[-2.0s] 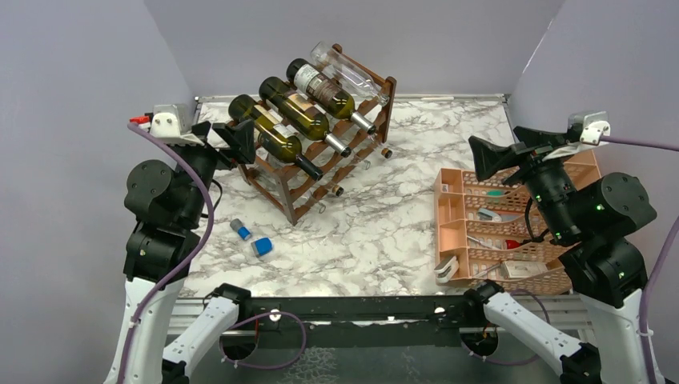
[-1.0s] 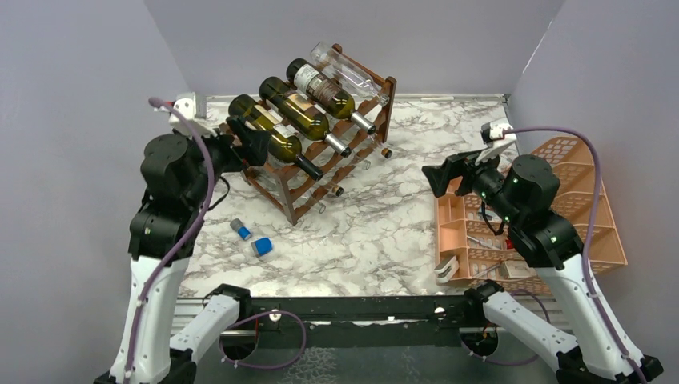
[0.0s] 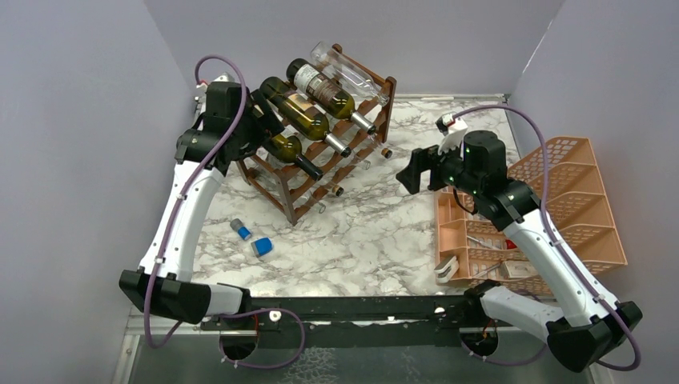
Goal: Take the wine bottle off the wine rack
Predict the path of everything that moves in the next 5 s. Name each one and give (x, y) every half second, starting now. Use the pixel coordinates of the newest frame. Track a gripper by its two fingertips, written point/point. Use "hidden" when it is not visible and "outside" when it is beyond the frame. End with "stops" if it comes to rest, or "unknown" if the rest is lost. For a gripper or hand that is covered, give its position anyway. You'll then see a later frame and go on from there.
green wine bottle with dark neck: (272, 134) (272, 134) (272, 134) (272, 134) (272, 134) (270, 138) (268, 142) (269, 146) (279, 152) (284, 155) (286, 154)
robot's left gripper: (251, 142)/(280, 124) (252, 142)/(274, 115) (258, 147)/(276, 119) (261, 145)/(278, 119) (264, 144)/(279, 119) (265, 144)/(278, 120) (257, 148)/(270, 121) (264, 151)/(274, 123) (280, 155)/(286, 127) (288, 162)/(291, 133) (289, 161)/(290, 131)
robot's right gripper: (398, 175)/(425, 165) (400, 180)/(427, 169) (405, 175)/(434, 169) (402, 179)/(430, 175) (406, 177)/(435, 172) (403, 179)/(431, 173) (397, 185)/(421, 177) (373, 195)/(385, 172) (336, 209)/(335, 170) (307, 209)/(306, 176) (294, 198)/(295, 173)

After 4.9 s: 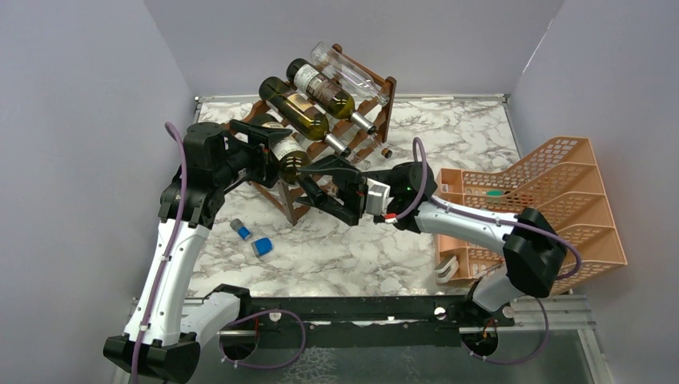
green wine bottle with dark neck: (285, 154) (287, 155) (286, 152) (287, 150) (293, 154) (296, 160) (303, 156) (350, 166) (389, 177) (414, 141) (431, 114)
robot's left gripper: (289, 161)/(290, 131) (290, 160)/(289, 130) (290, 163)/(288, 127) (288, 160)/(283, 124) (294, 166)/(293, 130) (284, 174)/(275, 138) (251, 157)/(241, 122) (210, 135)/(235, 110) (189, 127)/(227, 111) (184, 115)/(223, 100) (167, 130)/(206, 112)
robot's right gripper: (295, 200)/(296, 174) (291, 186)/(293, 172) (288, 168)/(290, 155) (283, 156)/(285, 143) (297, 170)/(299, 156) (303, 184)/(305, 172) (310, 167)/(313, 154) (350, 138)/(356, 126) (378, 151)/(386, 144) (411, 111)/(419, 108) (429, 76)/(437, 75)

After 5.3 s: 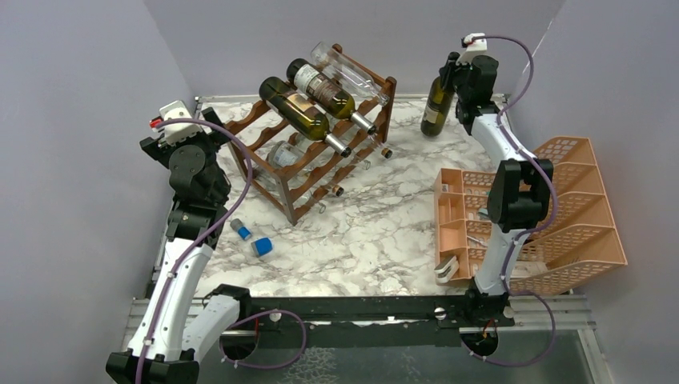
robot's left gripper: (164, 132)/(203, 113) (167, 132)/(206, 114) (168, 132)/(207, 113) (171, 132)/(210, 114) (199, 127)/(238, 116) (248, 113)/(278, 96) (283, 134)/(301, 106) (293, 131)/(306, 102) (298, 124)/(308, 99) (299, 125)/(307, 100) (294, 123)/(298, 97)
robot's right gripper: (440, 69)/(448, 68) (447, 73)/(454, 73) (440, 67)/(469, 66) (454, 69)/(486, 72) (429, 140)/(452, 141) (426, 152)/(447, 148) (424, 158)/(444, 152) (424, 158)/(444, 152) (424, 158)/(444, 152) (399, 166)/(418, 154) (360, 169)/(371, 136)

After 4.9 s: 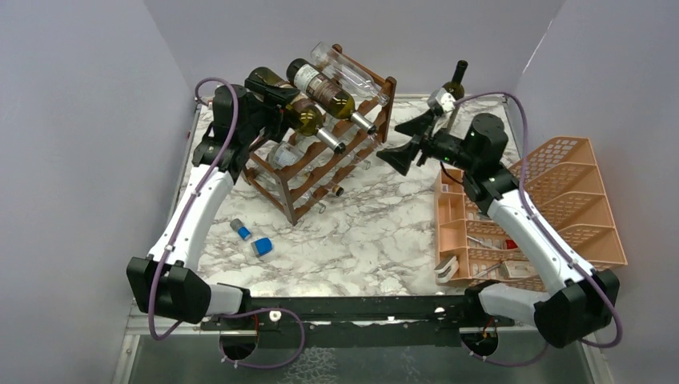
green wine bottle with gold-brown label: (292, 105) (294, 117) (298, 132) (298, 134) (298, 131) (295, 121) (312, 111) (342, 97) (409, 103) (456, 116) (473, 105)
robot's left gripper: (292, 117)/(297, 91) (297, 127)/(300, 101) (302, 141)/(304, 115) (304, 142)/(304, 116) (304, 141)/(302, 114) (298, 131)/(293, 100) (294, 141)/(282, 111) (261, 120)/(259, 92) (187, 98)/(219, 75) (179, 107)/(217, 89) (173, 121)/(212, 104)
robot's right gripper: (376, 153)/(392, 129) (352, 179)/(355, 138) (323, 190)/(325, 157) (304, 177)/(307, 158) (302, 165)/(304, 154) (292, 137)/(294, 125) (308, 138)/(311, 127) (325, 98)/(331, 86) (400, 88)/(411, 79) (437, 87)/(446, 82) (474, 66)/(483, 64)

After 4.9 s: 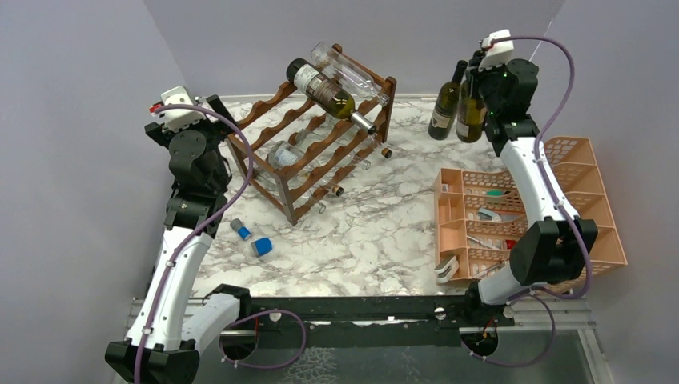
robot's left gripper: (175, 118)/(214, 102) (172, 123)/(209, 107) (178, 122)/(214, 107) (181, 121)/(216, 107) (181, 121)/(217, 107) (182, 121)/(218, 107) (193, 119)/(230, 107) (252, 94)/(282, 80) (299, 115)/(318, 91) (317, 108)/(332, 82) (325, 108)/(338, 82)
robot's right gripper: (468, 70)/(477, 68) (481, 71)/(490, 71) (479, 77)/(487, 77) (478, 79)/(486, 79) (472, 80)/(489, 80) (473, 75)/(504, 77) (469, 108)/(499, 111) (450, 119)/(470, 124) (448, 130)/(469, 132) stops

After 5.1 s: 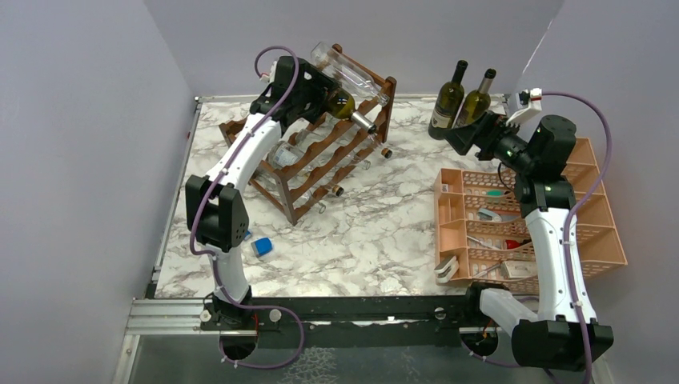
green wine bottle with white-brown label: (326, 92) (326, 92) (319, 91) (306, 91) (300, 100) (293, 110) (297, 115) (295, 116) (311, 110) (344, 104) (408, 105)
robot's left gripper: (325, 107)/(337, 83) (326, 106)/(337, 83) (322, 105)/(332, 82) (309, 106)/(317, 82) (306, 106)/(307, 81) (305, 120)/(303, 96) (309, 126)/(305, 100) (309, 127)/(304, 101) (304, 128)/(297, 97) (298, 128)/(296, 100) (250, 102)/(266, 80)
robot's right gripper: (445, 132)/(466, 134) (445, 131)/(467, 133) (435, 138)/(458, 136) (422, 143)/(445, 133) (362, 175)/(373, 141) (333, 175)/(340, 137) (318, 173)/(323, 141) (312, 159)/(315, 146) (309, 138)/(313, 125) (333, 101)/(340, 88) (395, 97)/(405, 88)

